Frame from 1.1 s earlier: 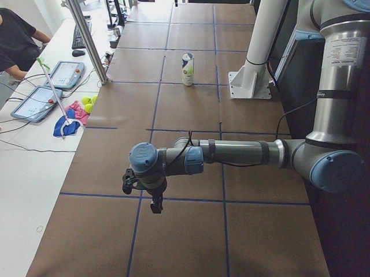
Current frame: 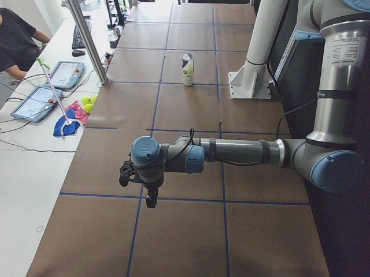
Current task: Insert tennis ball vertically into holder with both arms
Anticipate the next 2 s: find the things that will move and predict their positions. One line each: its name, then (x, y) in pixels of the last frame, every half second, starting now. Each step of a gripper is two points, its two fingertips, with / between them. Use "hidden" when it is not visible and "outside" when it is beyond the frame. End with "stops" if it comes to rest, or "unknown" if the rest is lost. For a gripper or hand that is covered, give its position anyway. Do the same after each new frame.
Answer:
robot's left gripper: (155, 203)/(158, 182) (156, 201)/(159, 180) (159, 201)/(161, 180) (159, 198)/(162, 177) (161, 198)/(164, 177)

